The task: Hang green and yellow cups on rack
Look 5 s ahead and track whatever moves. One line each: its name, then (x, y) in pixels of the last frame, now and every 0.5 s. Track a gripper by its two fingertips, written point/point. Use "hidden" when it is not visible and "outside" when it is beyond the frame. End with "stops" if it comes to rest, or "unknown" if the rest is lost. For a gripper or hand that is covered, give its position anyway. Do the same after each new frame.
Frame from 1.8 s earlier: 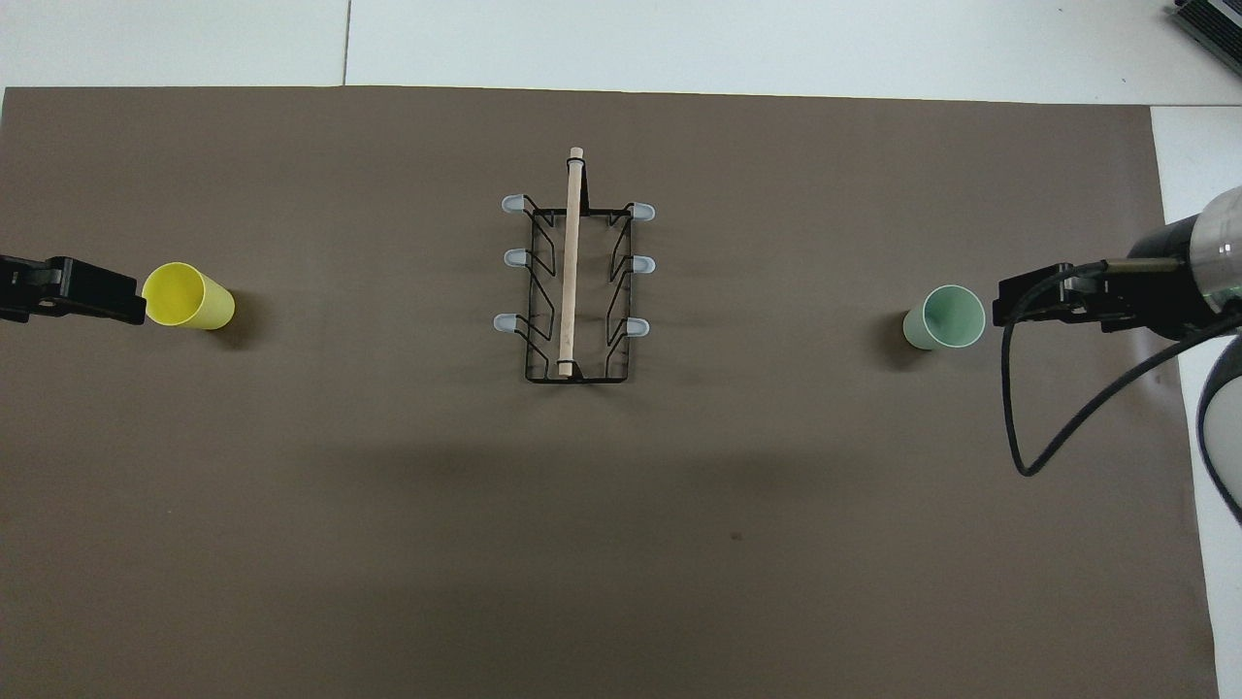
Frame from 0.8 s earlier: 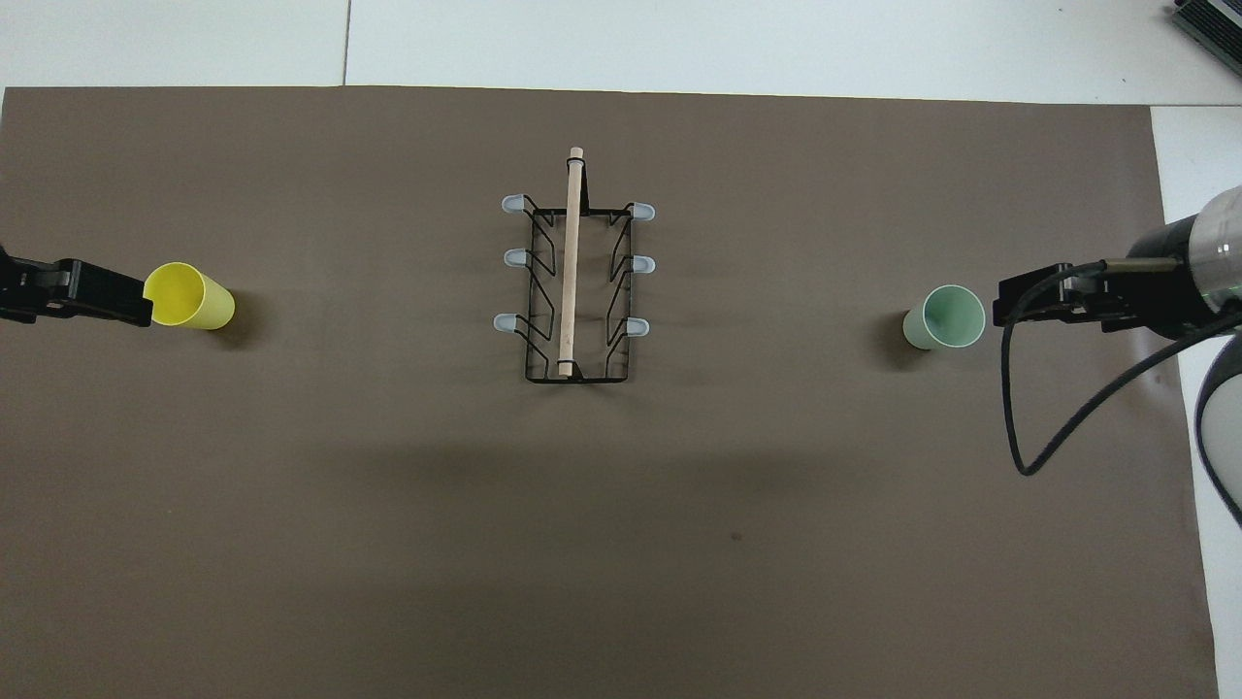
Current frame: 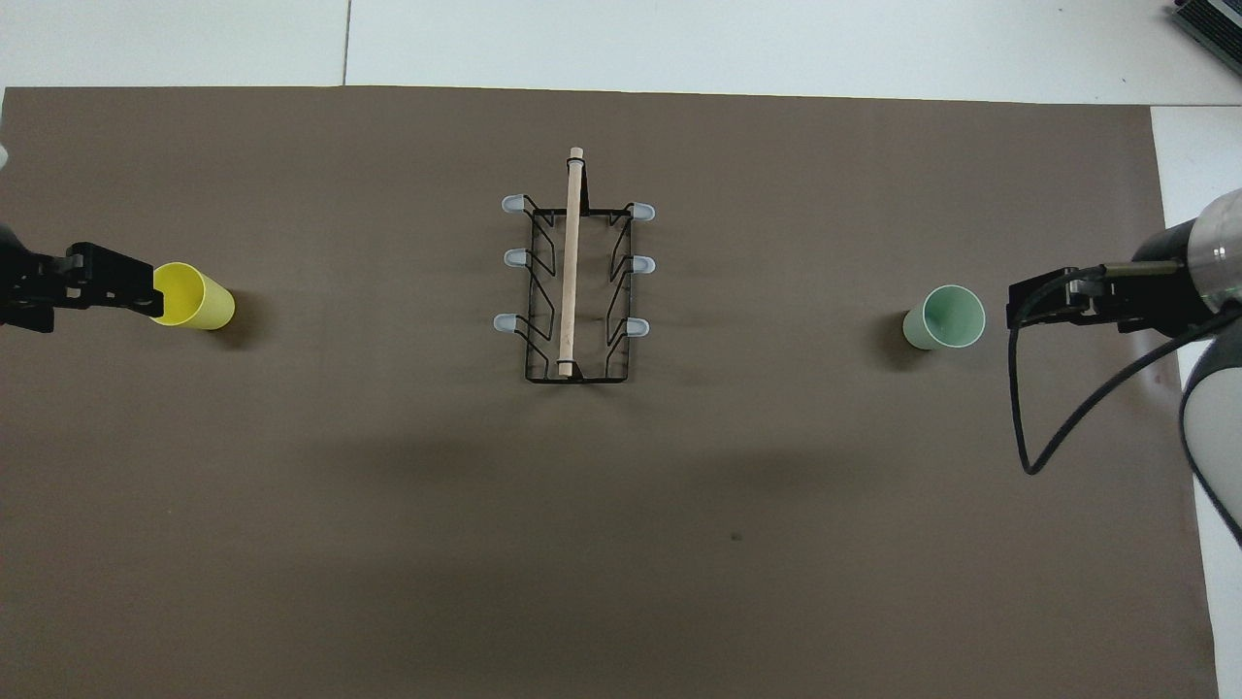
yellow cup: (188, 297) (188, 297) (188, 297) (188, 297) (188, 297) (188, 297) (188, 297) (191, 300) (196, 303) (192, 282) (184, 242)
pale green cup: (945, 318) (945, 318) (945, 318) hidden hidden (945, 318) (945, 318) (945, 318) (945, 318) (962, 321) (975, 324)
robot's left gripper: (153, 306)/(50, 321) (153, 234)/(74, 286) (149, 198)/(109, 272) (149, 206)/(133, 275) (116, 216)/(117, 282) (125, 252)/(130, 315) (156, 282)/(165, 345) (191, 289)/(211, 346) (201, 287)/(230, 344) (220, 266)/(249, 312) (197, 219)/(220, 267)
robot's right gripper: (1121, 319)/(1017, 316) (1141, 305)/(1039, 335) (1125, 293)/(1047, 359) (1106, 269)/(1078, 357) (1003, 254)/(1007, 334) (933, 281)/(952, 350) (930, 289)/(944, 358) (906, 297)/(926, 362) (911, 298)/(938, 359) (941, 287)/(971, 346) (955, 301)/(972, 339)

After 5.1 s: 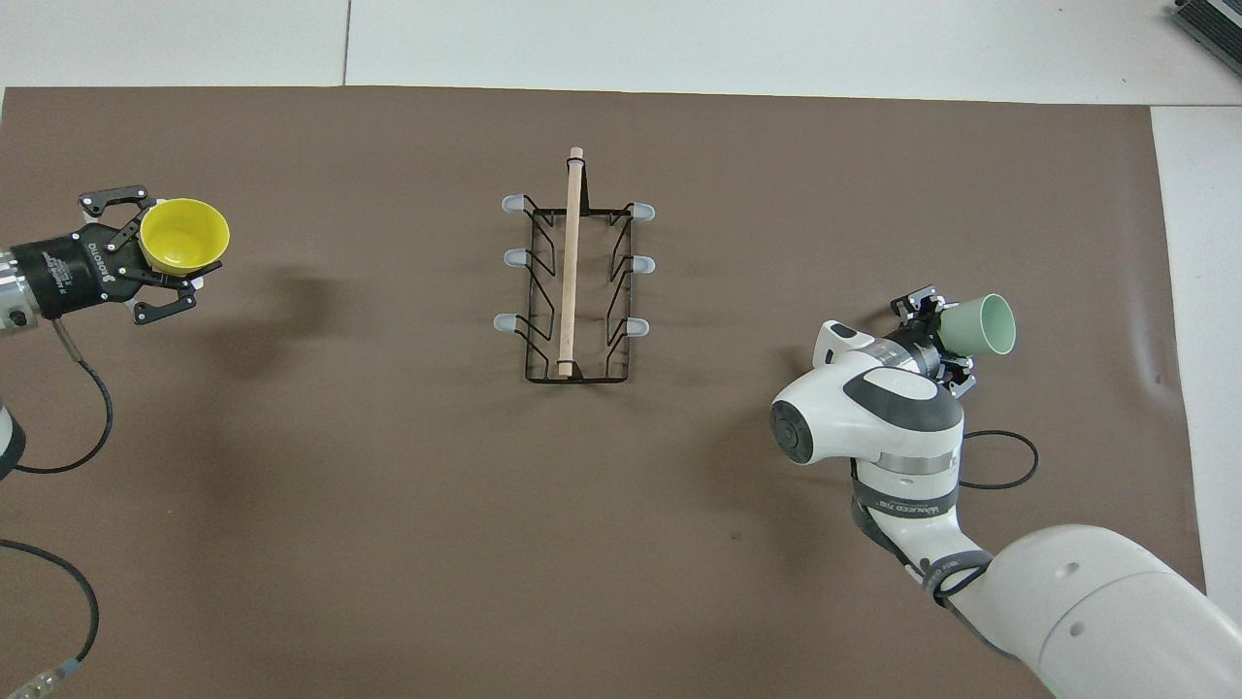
yellow cup: (182, 235) (226, 254) (299, 264) (382, 260) (406, 275) hidden hidden hidden hidden (516, 326) (516, 326)
pale green cup: (976, 324) (994, 315) (980, 321) (891, 317) (845, 310) (852, 304) (865, 299) (819, 301) (721, 309) (654, 313) (635, 321)
robot's left gripper: (197, 212)/(219, 261) (239, 217)/(236, 270) (304, 226)/(275, 271) (377, 211)/(338, 253) (421, 236)/(381, 275) (479, 265)/(440, 301) (506, 276)/(446, 329) (474, 256)/(405, 307) (351, 234)/(260, 262) (155, 237)/(46, 244) (44, 272)/outside
robot's right gripper: (956, 301)/(974, 339) (974, 289)/(987, 330) (967, 290)/(962, 336) (882, 285)/(863, 330) (823, 277)/(801, 323) (822, 251)/(800, 303) (847, 253)/(826, 309) (818, 264)/(795, 321) (716, 255)/(686, 308) (656, 257)/(624, 304) (625, 273)/(597, 317)

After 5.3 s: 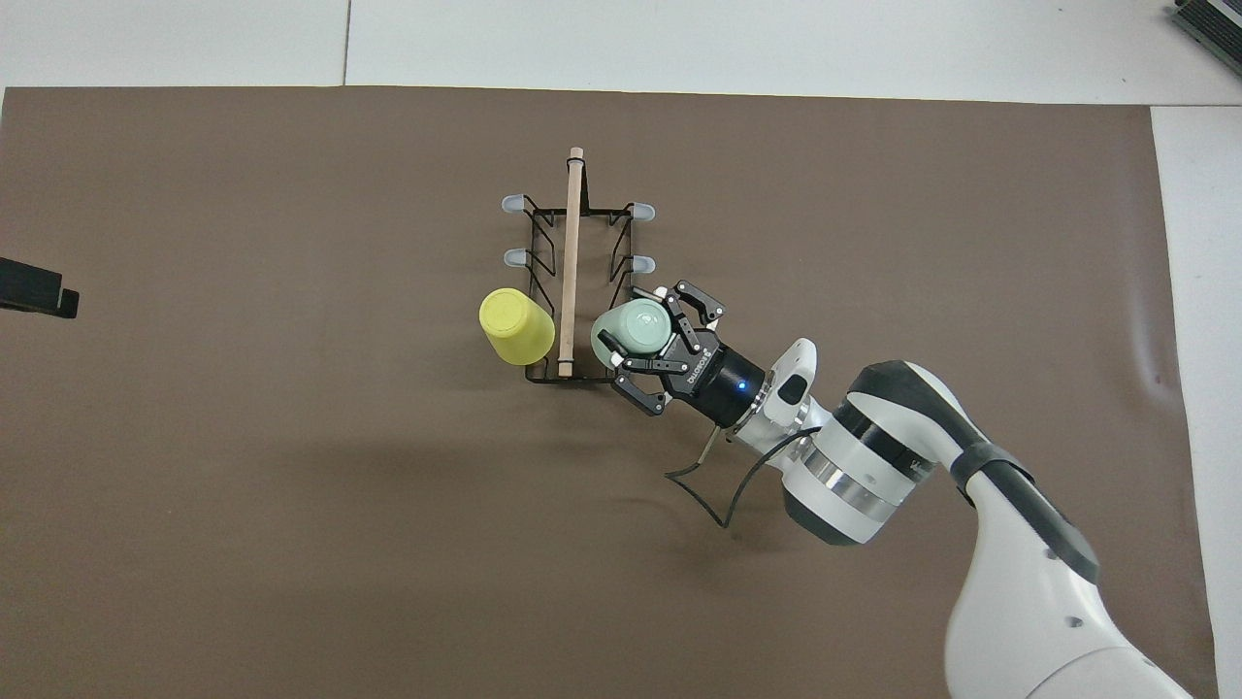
robot's left gripper: (65, 305)/outside (104, 337)/outside (98, 342)/outside stops
robot's right gripper: (625, 289)/(597, 330) (613, 312)/(586, 352) (628, 312)/(587, 373) (640, 304)/(599, 366) (671, 284)/(626, 351) (762, 247)/(724, 323) (832, 237)/(806, 318) (897, 257)/(883, 345) (944, 329)/(925, 411) (1020, 359)/(968, 417) (1026, 389)/(950, 413)

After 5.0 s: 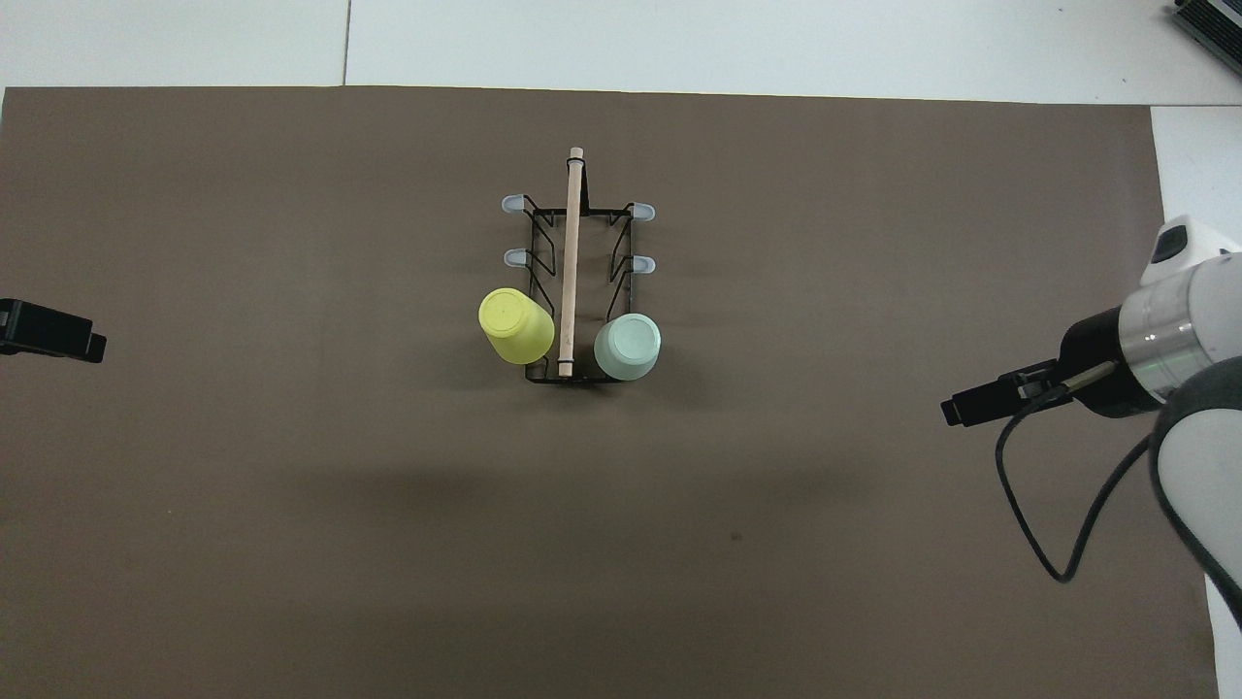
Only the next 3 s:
robot's right gripper: (1027, 389)/(951, 412) (1079, 364)/(995, 379) (1055, 366)/(963, 370) (1082, 312)/(988, 313) (1087, 303)/(994, 302) (1103, 298)/(1008, 296) (1120, 282)/(1021, 282)

